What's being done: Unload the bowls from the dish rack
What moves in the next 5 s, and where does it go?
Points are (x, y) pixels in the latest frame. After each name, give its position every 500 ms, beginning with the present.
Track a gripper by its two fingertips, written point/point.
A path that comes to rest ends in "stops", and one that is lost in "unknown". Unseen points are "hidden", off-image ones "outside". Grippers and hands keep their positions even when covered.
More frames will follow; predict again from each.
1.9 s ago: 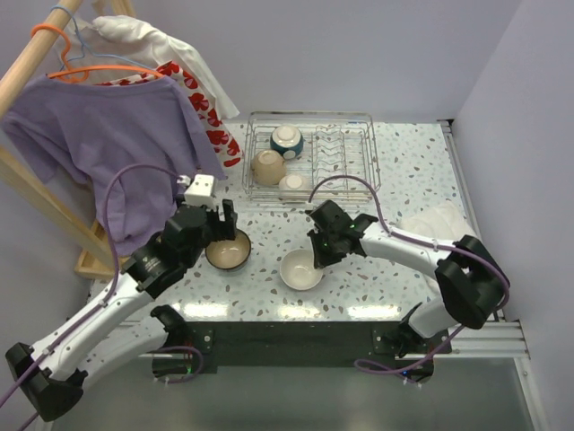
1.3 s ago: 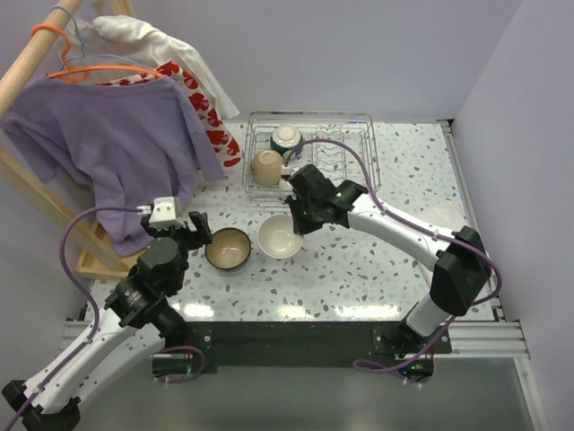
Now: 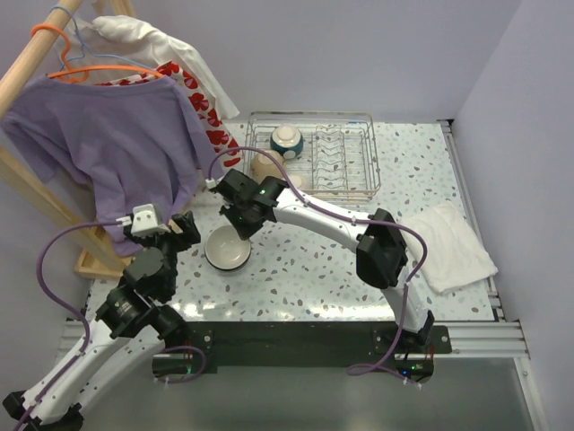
wire dish rack: (311, 157) (311, 157) (311, 157) (311, 157) (311, 157) (311, 157) (312, 159) (317, 168) (330, 184) (336, 197) (336, 199)
tan bowl: (268, 167) (268, 167) (268, 167) (268, 167) (268, 167) (268, 167) (269, 167) (273, 171) (283, 179) (290, 187) hidden
teal and white bowl: (287, 142) (287, 142) (287, 142) (287, 142) (287, 142) (287, 142) (288, 143) (296, 148) (313, 161) (323, 172) (325, 174)
small flower-shaped bowl: (293, 187) (293, 187) hidden hidden (293, 187) (293, 187) (294, 188) (296, 194) (300, 207) (304, 218) (304, 219)
robot's left gripper: (160, 217)/(190, 210) (163, 217)/(192, 211) (168, 216)/(198, 212) (191, 216)/(220, 217) (229, 190)/(258, 196) (241, 185)/(268, 193) (229, 197)/(257, 205) (232, 204)/(260, 212) (243, 202)/(270, 212) (260, 192)/(286, 204) (289, 177)/(313, 193)
robot's right gripper: (242, 237)/(244, 235) (231, 241)/(242, 233) (231, 232)/(252, 218) (276, 207)/(304, 197) (316, 207)/(344, 203) (337, 177)/(364, 179) (340, 178)/(365, 182) (346, 202)/(373, 205) (337, 241)/(365, 239) (339, 263)/(366, 262) (343, 236)/(373, 234)

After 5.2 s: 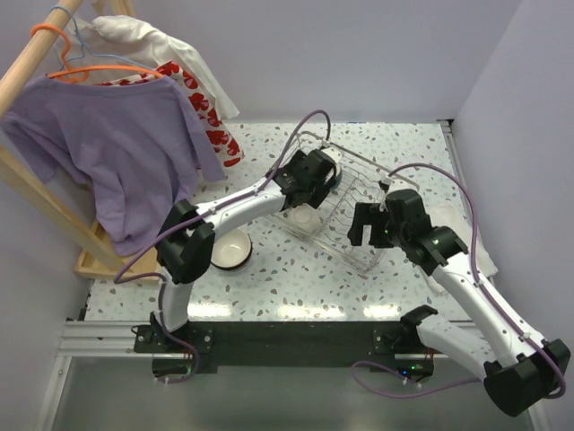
robot's left gripper: (291, 177)/(313, 193) (294, 175)/(313, 194) (293, 174)/(311, 194) (293, 174)/(312, 194) (296, 165)/(321, 182) (228, 172)/(263, 183) (187, 209)/(223, 211) stops
robot's right gripper: (348, 234)/(379, 234) (359, 230)/(391, 232) (358, 232)/(390, 234) (358, 234)/(389, 235) (351, 234)/(382, 234) (322, 195)/(350, 194) (305, 201)/(327, 201) (306, 208)/(323, 209) (306, 206)/(322, 204) (304, 187)/(321, 182) (300, 205)/(316, 199)

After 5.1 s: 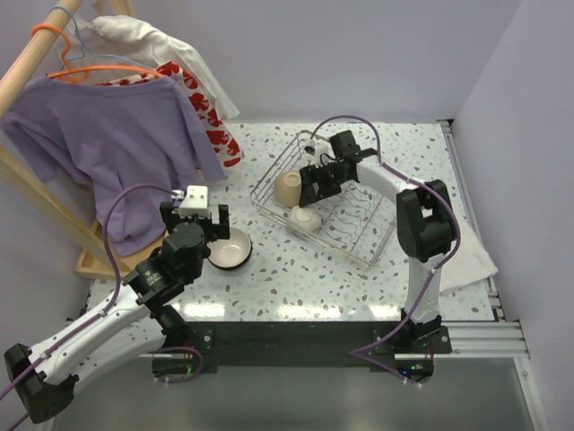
small flower-shaped bowl: (304, 219) (304, 219) (304, 219) (304, 217) (303, 214) (309, 199) (310, 198) (311, 198) (311, 199) (308, 201) (305, 197)
robot's left gripper: (186, 207)/(222, 208) (187, 207)/(223, 209) (187, 207)/(223, 209) (188, 207)/(224, 210) (189, 207)/(225, 210) (202, 207)/(236, 214) (210, 207)/(244, 216) (226, 210)/(257, 222) (268, 193)/(286, 221) (287, 177)/(291, 206) (298, 183)/(298, 203)
robot's right gripper: (300, 206)/(315, 200) (299, 217)/(313, 211) (300, 217)/(312, 213) (304, 208)/(311, 206) (304, 204)/(312, 201) (311, 192)/(320, 187) (318, 194)/(329, 188) (320, 199)/(329, 189) (316, 201)/(323, 189) (313, 205)/(318, 191) (311, 203)/(315, 189)

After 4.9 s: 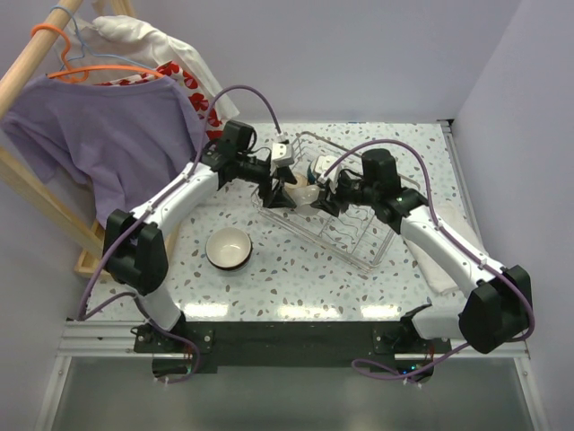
small flower-shaped bowl: (305, 197) (305, 197) (303, 197) (302, 196) (299, 192) (294, 190) hidden hidden hidden hidden hidden
robot's left gripper: (297, 183)/(297, 205) (302, 195)/(301, 204) (300, 198)/(298, 205) (301, 198)/(300, 203) (302, 199)/(302, 200) (295, 201)/(295, 201) (264, 197)/(265, 197) (219, 208)/(219, 209) (220, 217)/(221, 217) (223, 215)/(224, 215) (224, 215)/(226, 215)
robot's right gripper: (311, 203)/(316, 188) (311, 204)/(315, 189) (309, 206)/(312, 191) (309, 207)/(313, 189) (311, 199)/(320, 176) (325, 185)/(347, 160) (335, 205)/(359, 185) (339, 213)/(364, 193) stops

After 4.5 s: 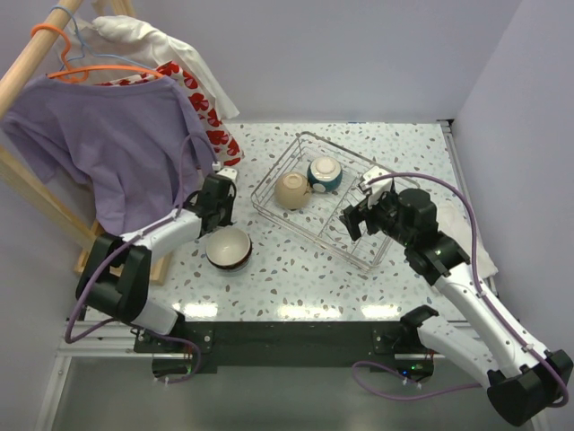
robot's left gripper: (223, 215)/(224, 215) (224, 215)/(227, 215) (210, 198)/(234, 200) (191, 197)/(223, 201) (175, 210)/(209, 211) stops
robot's right gripper: (340, 216)/(365, 196) (340, 217)/(364, 197) (336, 214)/(363, 197) (316, 182)/(344, 180) (307, 170)/(329, 185) (297, 179)/(317, 198) (295, 181)/(312, 202) (294, 179)/(310, 200) (298, 178)/(315, 200) (294, 176)/(311, 197) (295, 177)/(310, 198)

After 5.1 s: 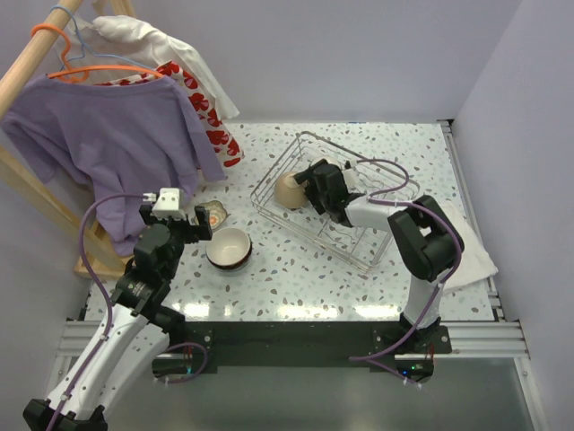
tan bowl: (292, 190) (292, 189) (293, 190) (297, 190) (303, 191) (309, 191) (306, 190) (307, 193) (307, 192) (305, 193) (303, 188)
robot's left gripper: (172, 209)/(207, 211) (173, 209)/(207, 211) (174, 210)/(208, 211) (178, 209)/(212, 212) (196, 206)/(227, 215) (199, 204)/(230, 214) (207, 206)/(236, 219) (224, 212)/(249, 228) (240, 210)/(265, 229) (264, 197)/(288, 221) (278, 187)/(300, 211)
robot's right gripper: (296, 177)/(310, 197) (298, 179)/(309, 195) (297, 181)/(309, 196) (301, 179)/(317, 191) (307, 179)/(325, 190) (307, 184)/(329, 185) (301, 187)/(322, 179) (301, 192)/(320, 180) (303, 183)/(325, 182) (306, 181)/(326, 189) (306, 176)/(324, 190)

